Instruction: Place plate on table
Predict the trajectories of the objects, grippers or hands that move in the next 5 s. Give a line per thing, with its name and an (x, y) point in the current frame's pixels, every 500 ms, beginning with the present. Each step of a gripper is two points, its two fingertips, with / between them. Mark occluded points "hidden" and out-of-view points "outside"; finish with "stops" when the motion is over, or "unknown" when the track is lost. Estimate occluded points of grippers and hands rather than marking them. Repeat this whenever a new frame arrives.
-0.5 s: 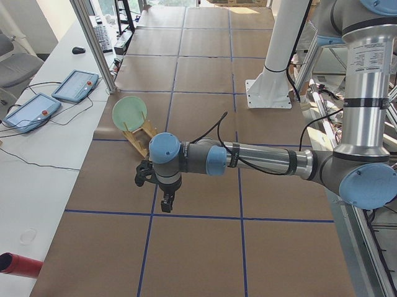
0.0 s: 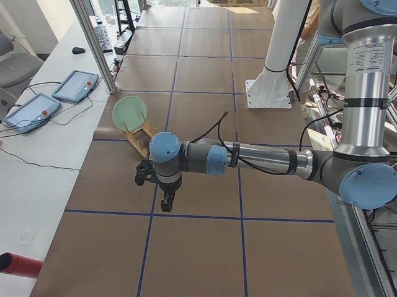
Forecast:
pale green plate: (130, 113) (130, 113) (130, 113) (130, 113) (130, 113) (130, 113) (130, 113) (130, 113) (130, 113) (128, 109) (126, 102)
robot's left gripper: (169, 208)/(176, 186) (140, 188)/(150, 168) (123, 160)/(128, 139) (132, 128)/(128, 108) (129, 114)/(121, 96) (128, 106)/(116, 91) (129, 109)/(118, 96) (124, 109)/(116, 99) (120, 104)/(112, 96) (119, 102)/(113, 96) (115, 94)/(115, 94)

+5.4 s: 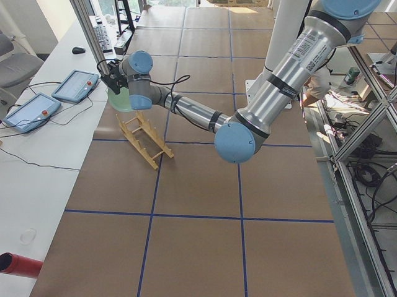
pale green plate: (125, 95) (141, 83) (172, 95) (185, 103) (194, 109) (202, 115) stops
robot's left gripper: (115, 80)/(115, 80) (129, 68)/(129, 67) (165, 84)/(165, 84) (189, 100)/(189, 100) (196, 105)/(196, 105) (196, 106)/(195, 104) (181, 102)/(180, 93) (147, 126)/(155, 113) (154, 181)/(163, 163) (176, 207)/(181, 186) (177, 211)/(181, 189)

